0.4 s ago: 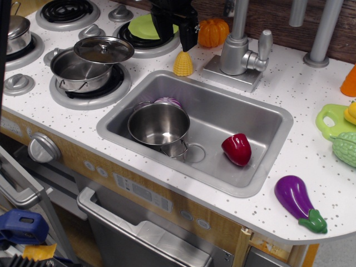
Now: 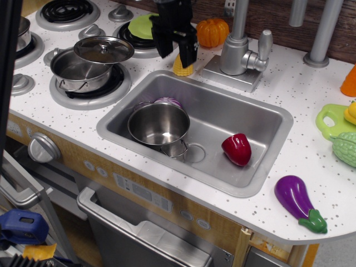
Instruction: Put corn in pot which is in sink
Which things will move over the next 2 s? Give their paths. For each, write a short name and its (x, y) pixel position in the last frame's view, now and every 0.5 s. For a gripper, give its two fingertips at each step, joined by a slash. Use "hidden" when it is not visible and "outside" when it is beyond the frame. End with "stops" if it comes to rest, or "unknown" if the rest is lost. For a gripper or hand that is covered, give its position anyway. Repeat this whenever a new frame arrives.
yellow toy corn: (183, 65) (183, 65) (184, 65) (178, 65) (170, 53)
black robot gripper: (164, 57)/(186, 67) (169, 57)/(188, 68) (174, 64)/(188, 71) (168, 64)/(183, 71) (159, 52)/(176, 60)

